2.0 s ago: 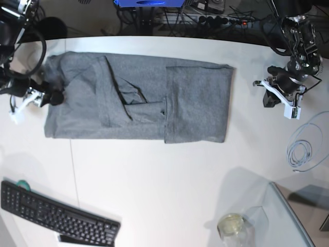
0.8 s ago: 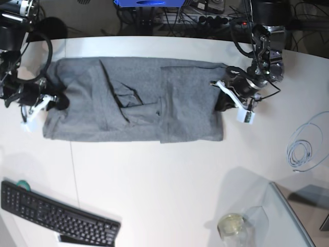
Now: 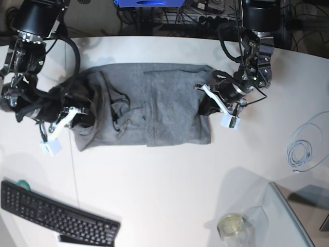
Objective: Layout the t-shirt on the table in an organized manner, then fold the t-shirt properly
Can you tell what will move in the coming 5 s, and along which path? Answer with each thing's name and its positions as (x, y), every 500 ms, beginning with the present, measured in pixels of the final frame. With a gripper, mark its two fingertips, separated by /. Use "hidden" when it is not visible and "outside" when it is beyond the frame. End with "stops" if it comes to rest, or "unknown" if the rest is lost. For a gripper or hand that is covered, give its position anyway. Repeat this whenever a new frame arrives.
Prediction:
grey t-shirt: (142, 104) (147, 106) (151, 106) (155, 105) (156, 105) (164, 101) (165, 98) (161, 98) (161, 98) (162, 98) (164, 99)
robot's left gripper: (200, 113)/(200, 113) (194, 116)/(194, 116) (188, 114)/(188, 114) (189, 113)/(189, 113) (192, 112)/(192, 112) (211, 110)/(211, 110) (206, 109)/(206, 109) (198, 111)/(198, 111) (215, 111)/(215, 111) (255, 96)/(255, 96) (276, 87)/(276, 87)
robot's right gripper: (90, 127)/(89, 126) (119, 129)/(118, 129) (156, 119)/(155, 119) (174, 115)/(173, 115) (175, 113)/(174, 113) (186, 106)/(184, 107) (186, 110)/(185, 110) (191, 110)/(180, 110) (201, 108)/(190, 110) (226, 110)/(215, 115) (184, 120)/(178, 121)

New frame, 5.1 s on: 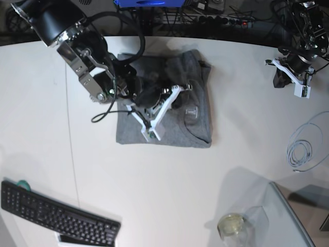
grey t-shirt: (164, 99) (164, 99) (164, 99) (164, 99) (164, 99) (167, 99) (173, 97) (166, 92) (145, 94) (135, 91) (133, 91)
robot's left gripper: (276, 86)/(276, 86) (276, 87)/(276, 87) (277, 87)/(276, 87) (276, 88)/(276, 88) (239, 110)/(235, 109) (213, 111)/(187, 106) (192, 107)/(188, 106) (186, 113)/(184, 110) (141, 120)/(140, 116) (129, 113)/(129, 109) (130, 127)/(130, 110)
robot's right gripper: (179, 105)/(178, 105) (191, 87)/(190, 88) (210, 74)/(210, 75) (224, 89)/(223, 89) (121, 135)/(121, 135) (117, 118)/(117, 118) (110, 120)/(109, 119) (73, 128)/(72, 128) (63, 111)/(62, 110) stops

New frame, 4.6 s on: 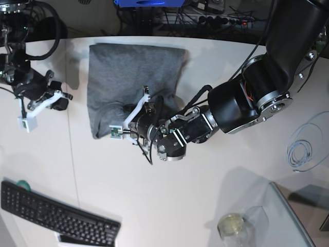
robot's left gripper: (129, 113)/(129, 109) (130, 133)/(130, 109) (133, 158)/(131, 147) (152, 73)/(152, 73) (161, 45)/(161, 45) (148, 62)/(148, 62) (149, 51)/(149, 51) (160, 67)/(160, 67) (163, 120)/(163, 120) (156, 144)/(156, 144) (234, 87)/(234, 87)
robot's right gripper: (63, 111)/(63, 111) (64, 112)/(63, 112) (82, 108)/(82, 108) (110, 84)/(109, 84) (106, 65)/(105, 65) (110, 72)/(110, 72) (103, 69)/(103, 69) (107, 81)/(106, 81) (102, 107)/(102, 107) (101, 100)/(100, 100) (37, 78)/(37, 78)

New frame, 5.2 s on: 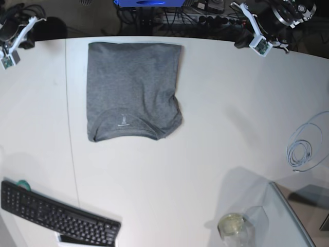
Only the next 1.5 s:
robot's left gripper: (237, 46)/(237, 46) outside outside (203, 6)/(203, 6)
robot's right gripper: (33, 51)/(33, 51) outside outside (95, 1)/(95, 1)

